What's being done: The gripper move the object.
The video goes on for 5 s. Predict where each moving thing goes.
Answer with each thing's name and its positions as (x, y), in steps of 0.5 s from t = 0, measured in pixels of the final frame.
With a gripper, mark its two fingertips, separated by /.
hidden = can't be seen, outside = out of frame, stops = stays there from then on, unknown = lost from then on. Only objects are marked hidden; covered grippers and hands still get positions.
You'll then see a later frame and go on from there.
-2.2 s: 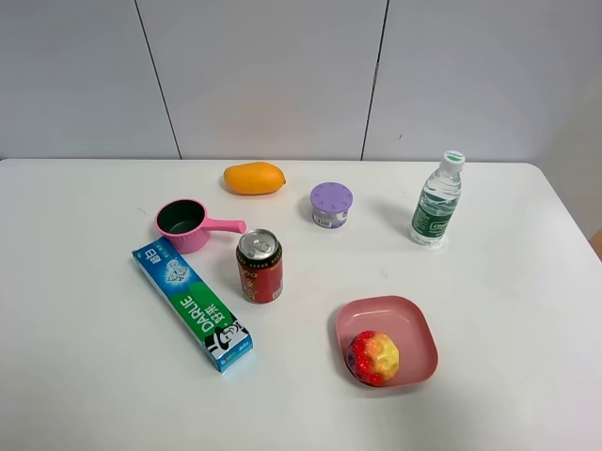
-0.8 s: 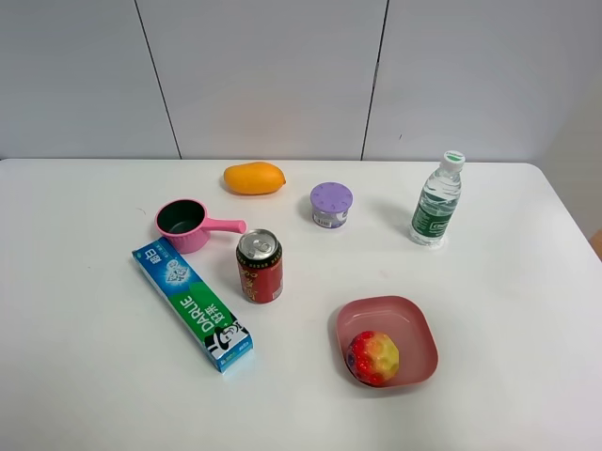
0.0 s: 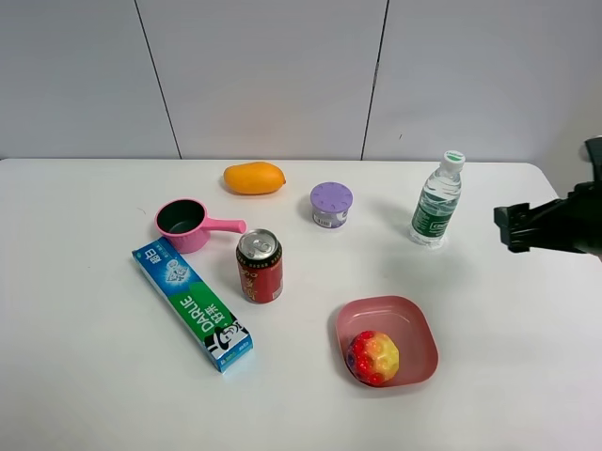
black robot gripper: (508, 242)/(496, 216) (455, 253)/(447, 232) (435, 253)/(434, 233) (428, 251)/(431, 232) (425, 248)/(431, 230) (424, 248)/(430, 230) (422, 252)/(428, 234) (423, 249)/(428, 231) (424, 245)/(429, 227) (421, 228)/(424, 210) (414, 202)/(415, 182)

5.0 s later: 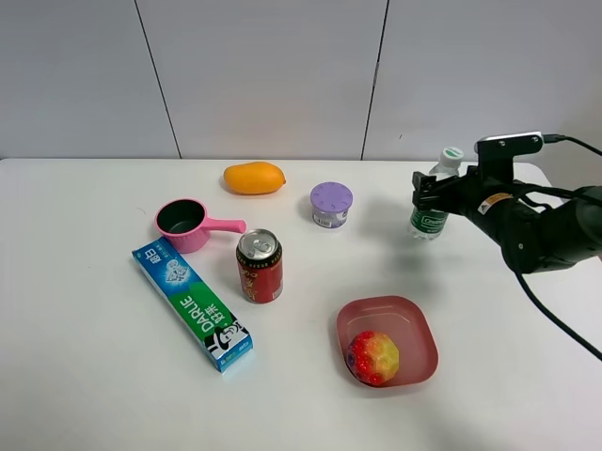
clear water bottle with green label: (436, 195) (436, 195) (435, 185) (402, 130) (292, 119) (259, 165) (260, 188) stops
black robot gripper: (415, 201)/(416, 180) (410, 213)/(411, 195) (405, 207)/(414, 189) (371, 158)/(378, 139) (260, 146)/(270, 127) (229, 189)/(242, 169) (232, 217)/(243, 195) (232, 220)/(241, 198) (232, 220)/(240, 198) (232, 219)/(238, 199) (232, 210)/(234, 191)

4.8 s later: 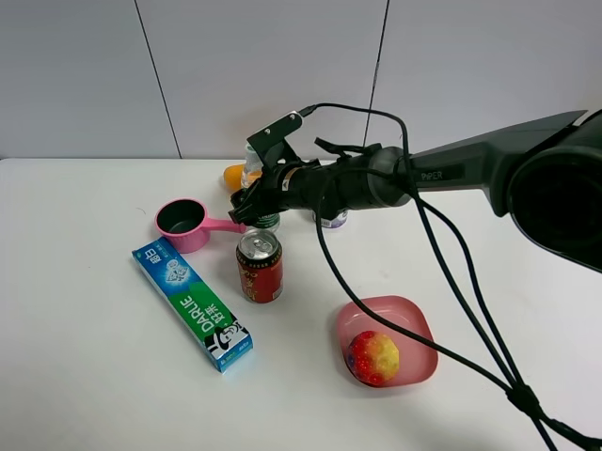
black robot gripper: (232, 217)/(234, 199) (232, 202)/(234, 182) (238, 157)/(236, 133) (345, 58)/(328, 37) outside outside outside outside outside outside outside

